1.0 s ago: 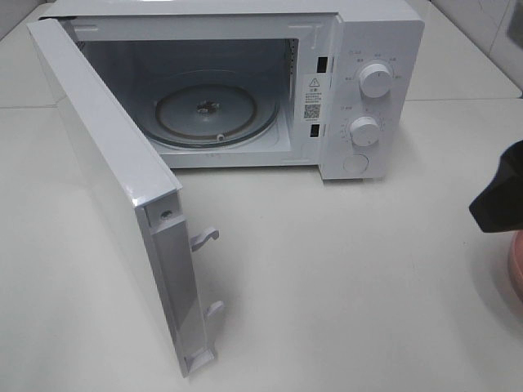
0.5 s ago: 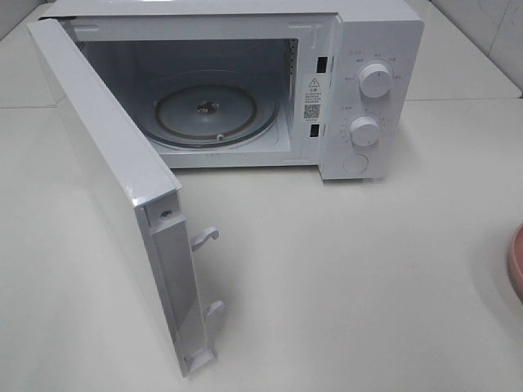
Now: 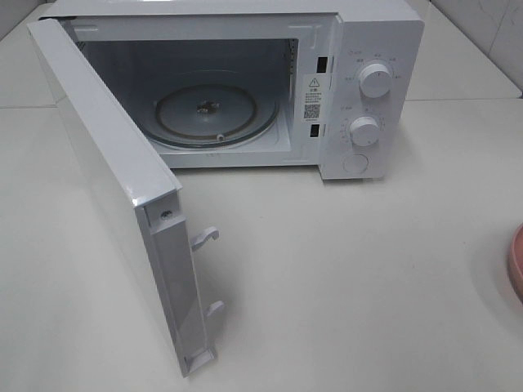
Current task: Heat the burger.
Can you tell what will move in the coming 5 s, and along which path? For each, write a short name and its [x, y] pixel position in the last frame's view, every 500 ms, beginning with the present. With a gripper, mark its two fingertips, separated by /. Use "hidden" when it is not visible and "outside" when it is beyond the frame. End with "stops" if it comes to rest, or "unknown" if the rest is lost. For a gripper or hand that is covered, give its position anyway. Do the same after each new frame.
white microwave door: [121, 180] [121, 180] [121, 180] [121, 180] [121, 180] [121, 180] [121, 180] [121, 180] [190, 136] [195, 105] [195, 102]
left gripper: outside outside outside outside outside outside outside [64, 118]/[55, 167] [141, 107]/[144, 149] [220, 79]/[239, 109] [286, 88]/[312, 116]

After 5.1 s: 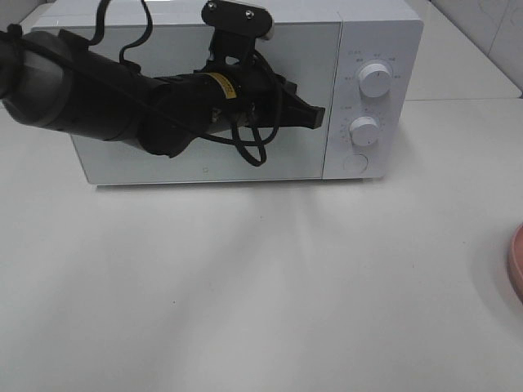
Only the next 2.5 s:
left gripper: [295, 89]/[322, 117] [308, 141]/[313, 182] outside outside outside outside

